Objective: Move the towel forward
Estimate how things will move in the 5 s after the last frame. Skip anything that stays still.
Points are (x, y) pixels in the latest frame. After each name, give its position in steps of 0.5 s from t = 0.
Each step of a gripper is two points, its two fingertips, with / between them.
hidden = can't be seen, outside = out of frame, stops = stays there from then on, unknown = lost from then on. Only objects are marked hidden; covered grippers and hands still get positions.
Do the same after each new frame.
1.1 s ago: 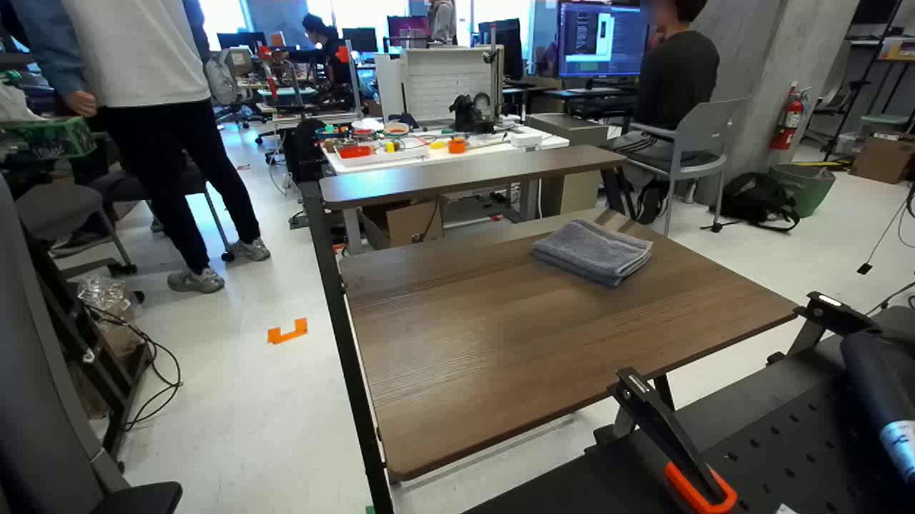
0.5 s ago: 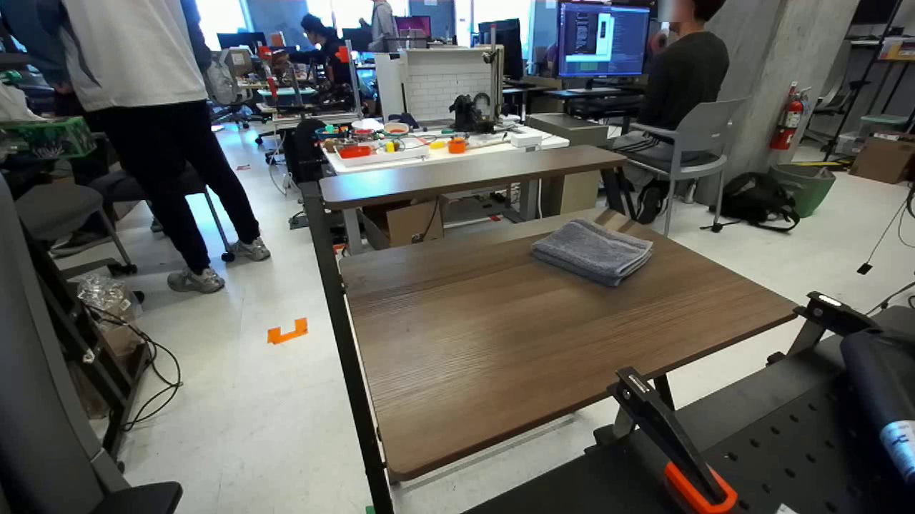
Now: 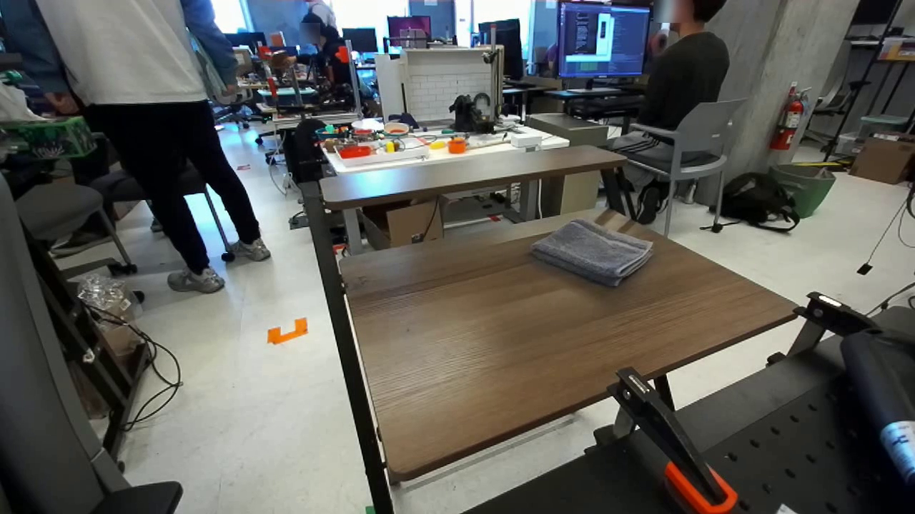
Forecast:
folded gray towel: (592, 251) (592, 251) (592, 251) (592, 251) (592, 251) (592, 251) (592, 251) (591, 255) (602, 271) (618, 294) (626, 312)
gripper: outside (692, 88)/(608, 87) (687, 105)/(610, 104) (672, 133)/(600, 130) (646, 167)/(586, 162) (632, 176)/(580, 171) (627, 218)/(579, 215) (622, 250)/(574, 249) (623, 269)/(574, 274) (643, 302)/(592, 315) (656, 320)/(603, 337)

